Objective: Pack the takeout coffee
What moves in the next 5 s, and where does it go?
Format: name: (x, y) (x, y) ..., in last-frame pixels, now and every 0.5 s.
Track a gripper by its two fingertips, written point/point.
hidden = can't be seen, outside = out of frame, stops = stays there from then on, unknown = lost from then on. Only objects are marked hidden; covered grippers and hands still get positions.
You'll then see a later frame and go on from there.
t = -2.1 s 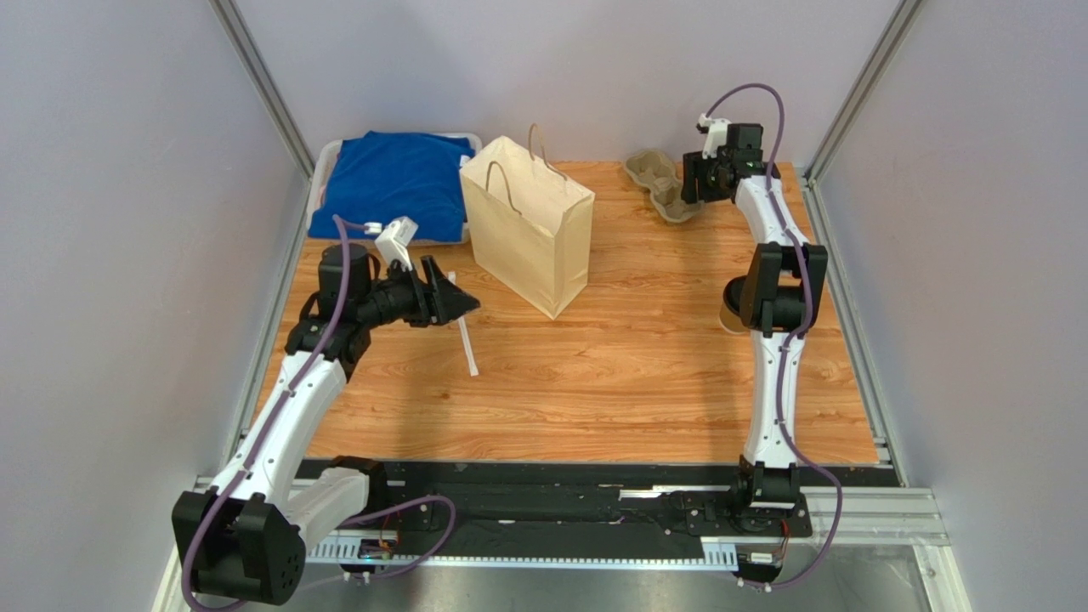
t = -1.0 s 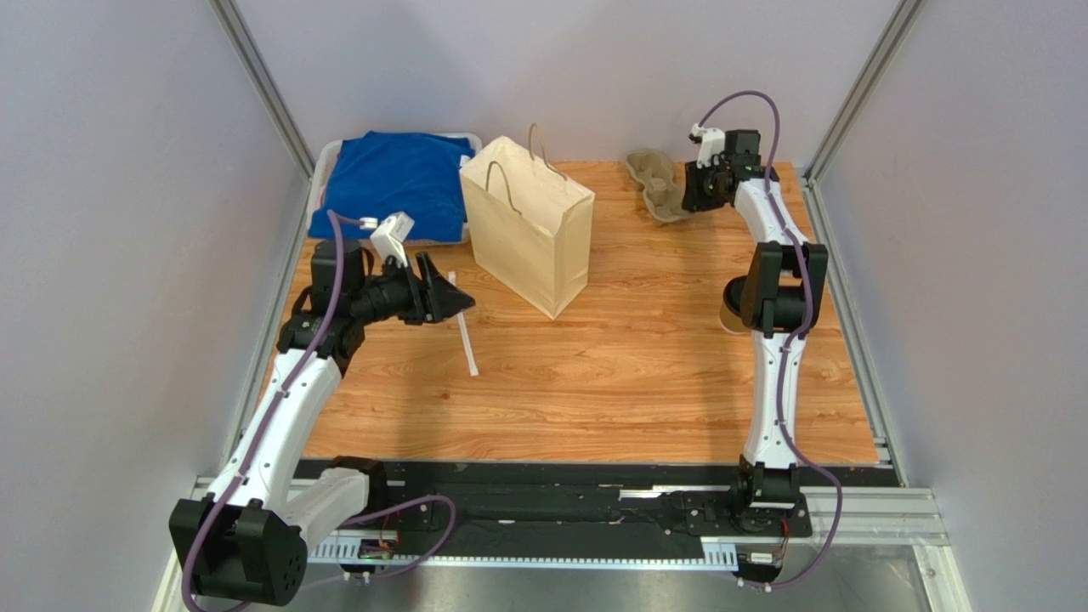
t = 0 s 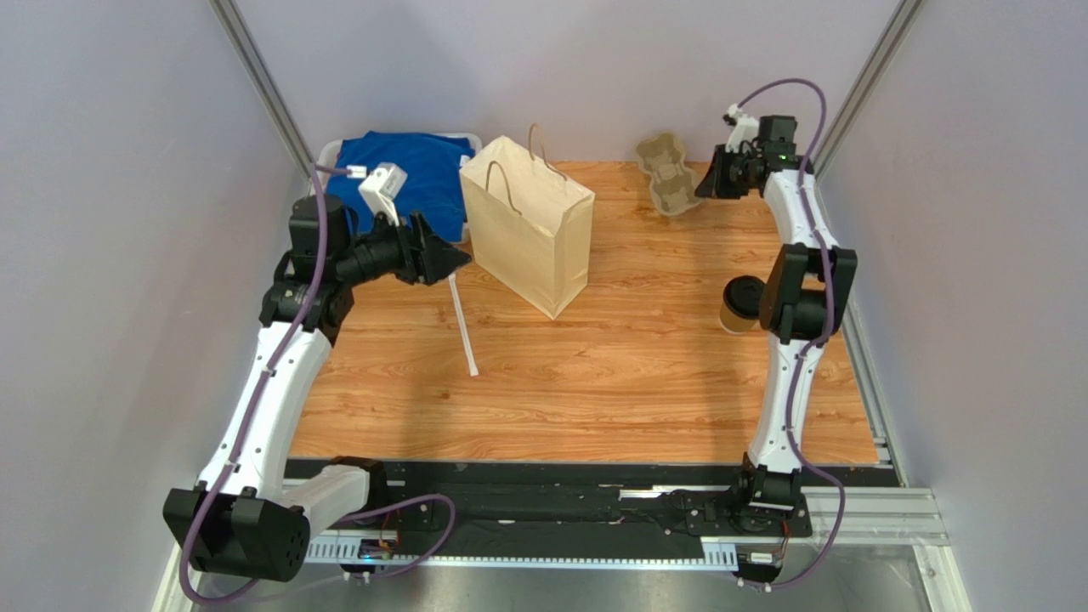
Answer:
brown pulp cup carrier: (668, 173) (685, 99) (635, 190) (591, 260) (582, 270) (575, 274) (567, 274) (521, 267) (470, 228) (462, 213) (459, 205)
robot's left gripper: (450, 249)/(470, 255) (422, 157)/(449, 181) (472, 138)/(492, 168) (493, 164)/(509, 196) (514, 208)/(525, 232) (516, 221)/(524, 238) (516, 230)/(516, 230) (458, 237)/(458, 237) (395, 220)/(395, 220) (388, 210)/(388, 210) (385, 203)/(385, 203)
robot's right gripper: (701, 192)/(701, 192) (728, 137)/(728, 137) (693, 230)/(693, 230) (662, 283)/(662, 283) (651, 289)/(651, 289) (644, 291)/(644, 291) (633, 299)/(645, 277) (641, 169)/(679, 128) (569, 172)/(600, 145) (550, 188)/(575, 161) (571, 200)/(571, 200)

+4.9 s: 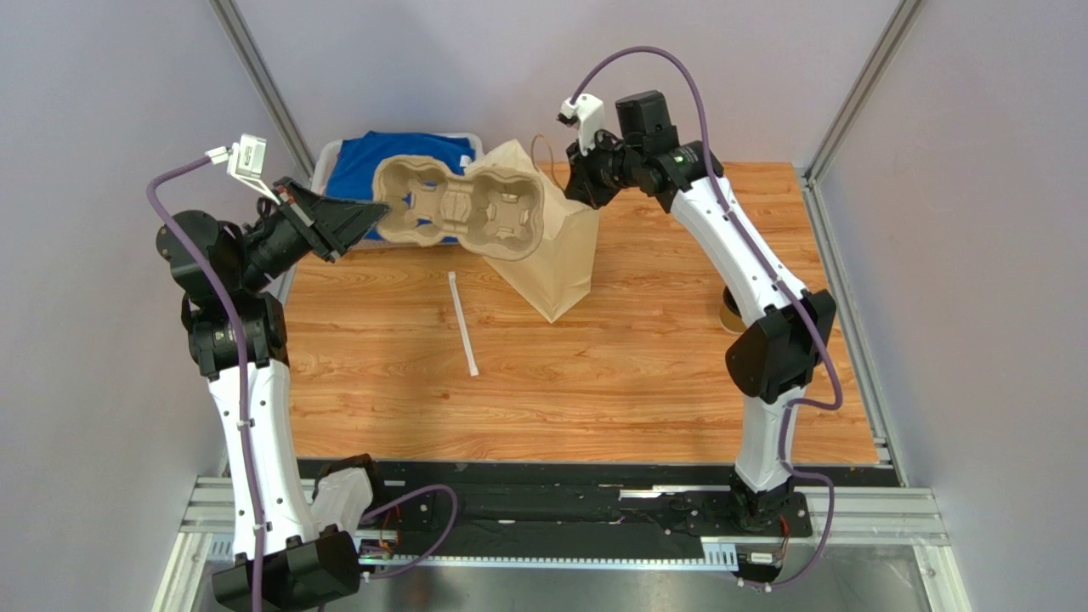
brown pulp cup carrier: (459, 206) (458, 204) (456, 203) (456, 207) (458, 212) (467, 215) (472, 216) (473, 215) (471, 209) (494, 215) (505, 237)
paper bag with handles: (532, 231) (557, 282) (575, 311) (569, 319) (563, 320) (563, 320) (563, 320) (563, 320) (563, 318) (563, 307) (558, 303)
robot's left gripper: (385, 203)/(385, 203) (384, 201)/(384, 201) (382, 195)/(382, 195) (384, 199)/(384, 199) (384, 202)/(384, 202) (393, 186)/(393, 186) (398, 193)/(398, 193) (400, 190)/(400, 190) (401, 184)/(401, 184) (424, 165)/(424, 165) (457, 198)/(457, 198)
robot's right gripper: (568, 195)/(568, 195) (596, 259)/(596, 259) (610, 278)/(610, 278) (596, 288)/(596, 288) (603, 292)/(637, 300) (596, 167)/(629, 128) (569, 219)/(580, 182) (568, 241)/(575, 204) (574, 222)/(574, 221) stops

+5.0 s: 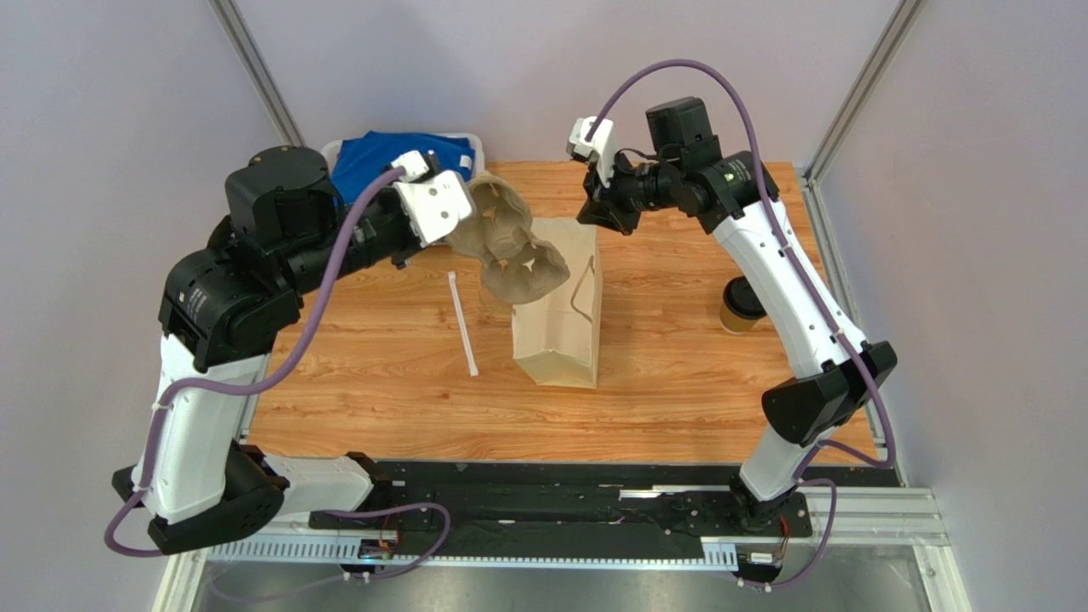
brown pulp cup carrier: (505, 238) (536, 254) (551, 291) (561, 330) (562, 342) (558, 345) (555, 352) (552, 356) (553, 364) (552, 370) (552, 373)
paper bag with handles: (558, 303) (558, 304) (554, 311) (561, 330) (566, 340) (565, 344) (559, 354) (551, 357) stops
robot's left gripper: (459, 198)/(459, 198) (505, 210)/(505, 210) (538, 262)/(538, 262) (557, 280)/(557, 280) (549, 282)/(549, 282) (555, 287)/(555, 287) (552, 296)/(552, 296) (551, 310)/(551, 310) (554, 317)/(554, 317) (551, 329)/(551, 329) (550, 309)/(551, 333)
robot's right gripper: (579, 219)/(579, 219) (571, 223)/(571, 223) (573, 234)/(573, 234) (566, 250)/(566, 250) (567, 258)/(567, 258) (566, 260)/(566, 260) stops

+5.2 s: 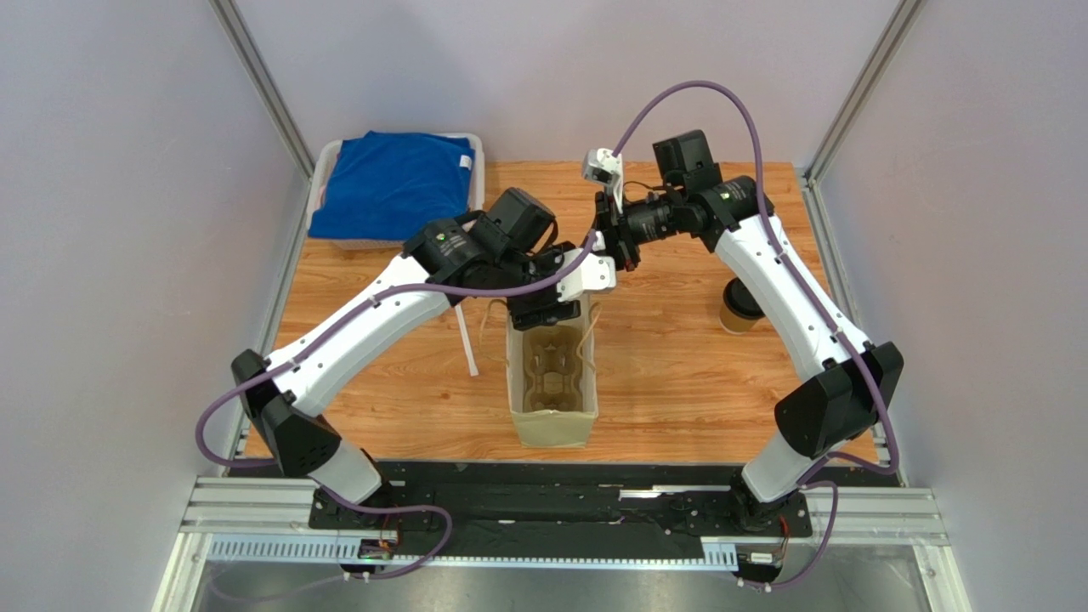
brown pulp cup carrier: (552, 374) (554, 373) (559, 381) (565, 384) (566, 360) stops
paper bag with handles: (552, 364) (551, 362) (552, 366) (556, 367) (564, 343) stops
coffee cup with black lid: (745, 304) (745, 304) (745, 304) (745, 304) (745, 304) (745, 304) (745, 304) (745, 304) (744, 304) (744, 304) (747, 231)
robot's left gripper: (554, 293)/(556, 325) (524, 254)/(533, 300) (469, 212)/(496, 246) (477, 222)/(505, 251) (482, 219)/(510, 243) (488, 201)/(517, 224) (492, 199)/(521, 222) (488, 198)/(517, 220) (484, 198)/(514, 221) (484, 199)/(512, 221) (465, 194)/(495, 212)
robot's right gripper: (571, 267)/(571, 267) (572, 269)/(572, 269) (576, 284)/(576, 284) (576, 294)/(576, 294) (580, 259)/(584, 237) (666, 208)/(697, 177) (738, 295)/(783, 281) (735, 297)/(777, 285) (730, 302)/(769, 290) (731, 302)/(764, 290) (744, 245)/(777, 232)

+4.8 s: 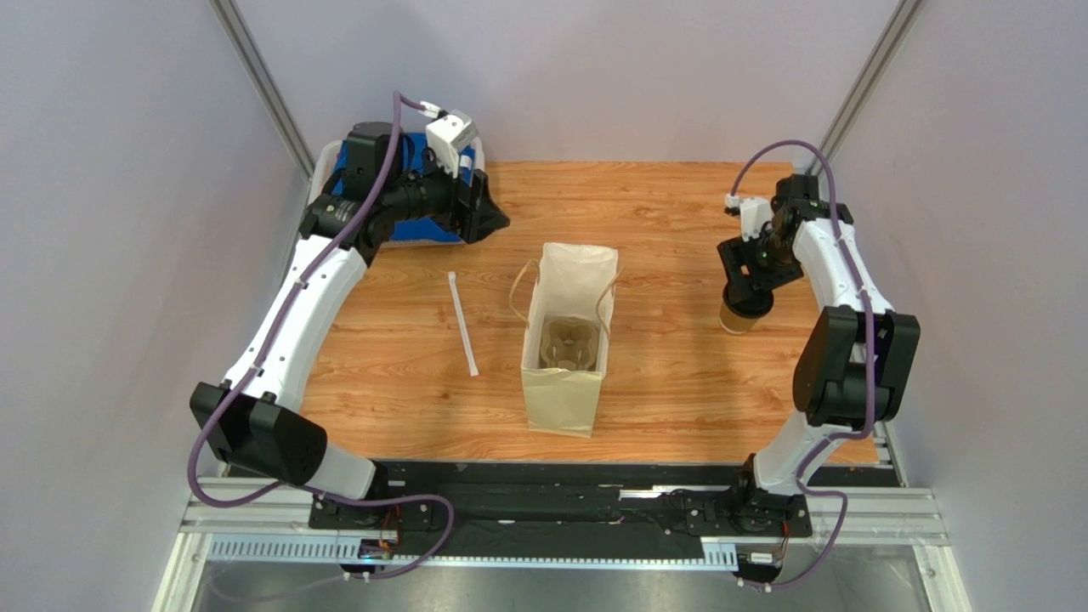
coffee cup with black lid: (745, 304) (715, 178) (537, 228) (449, 293) (445, 359) (449, 378) stops
robot's left gripper: (479, 198)/(508, 219) (447, 193)/(478, 209) (380, 219)/(416, 227) (335, 228)/(375, 228) (328, 241)/(367, 236) (324, 248)/(364, 242) (328, 254)/(366, 248) (328, 257)/(366, 250) (327, 257)/(366, 250) (338, 251)/(374, 246) (432, 240)/(457, 257)
robot's right gripper: (734, 299)/(765, 288) (715, 146)/(750, 126) (520, 200)/(540, 157) (466, 306)/(468, 259) (452, 378)/(444, 338) (459, 392)/(450, 356) (463, 396)/(452, 361) (464, 399)/(451, 359) (453, 392)/(440, 346) (423, 328)/(420, 265) (553, 157)/(587, 106)

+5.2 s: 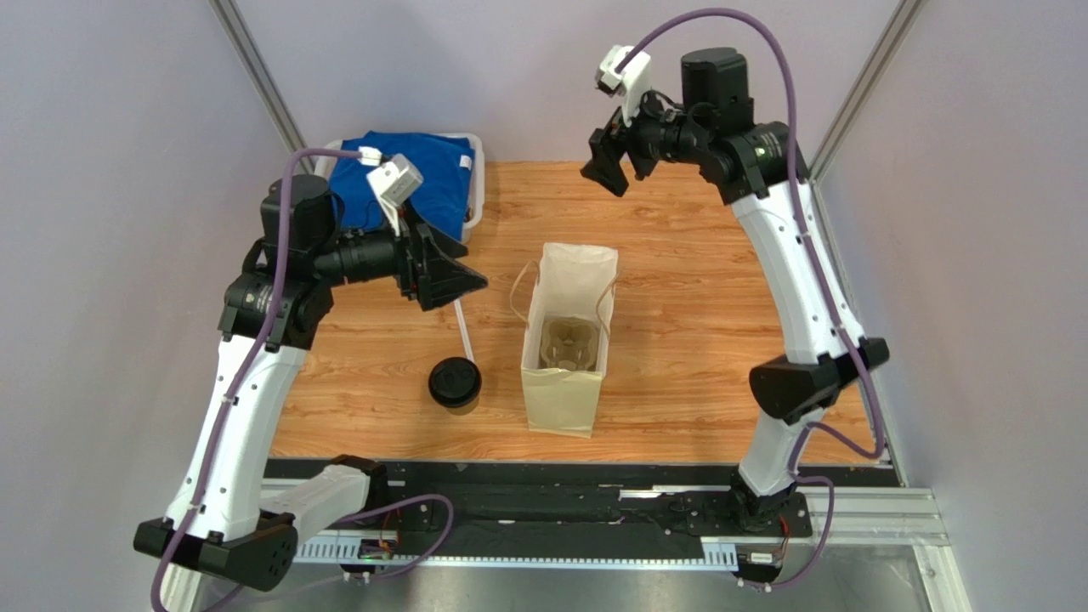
coffee cup with black lid: (454, 384) (454, 384) (454, 384) (454, 384) (454, 384) (454, 384) (454, 384) (456, 384) (471, 282) (540, 201) (563, 240)
robot's left gripper: (467, 250)/(487, 278) (454, 285)/(481, 316) (442, 341)/(456, 385) (451, 347)/(456, 394) (458, 354)/(458, 401) (459, 357)/(458, 401) (460, 359)/(458, 401) (460, 362)/(458, 399) (459, 255)/(472, 295) (519, 167)/(539, 212) (552, 241)/(564, 283)
robot's right gripper: (582, 173)/(606, 135) (583, 246)/(591, 214) (580, 238)/(581, 234) (579, 238)/(579, 238) (578, 241)/(578, 241) (577, 244)/(577, 244) (577, 244)/(577, 244) (577, 245)/(577, 245) (587, 251)/(587, 251) stops

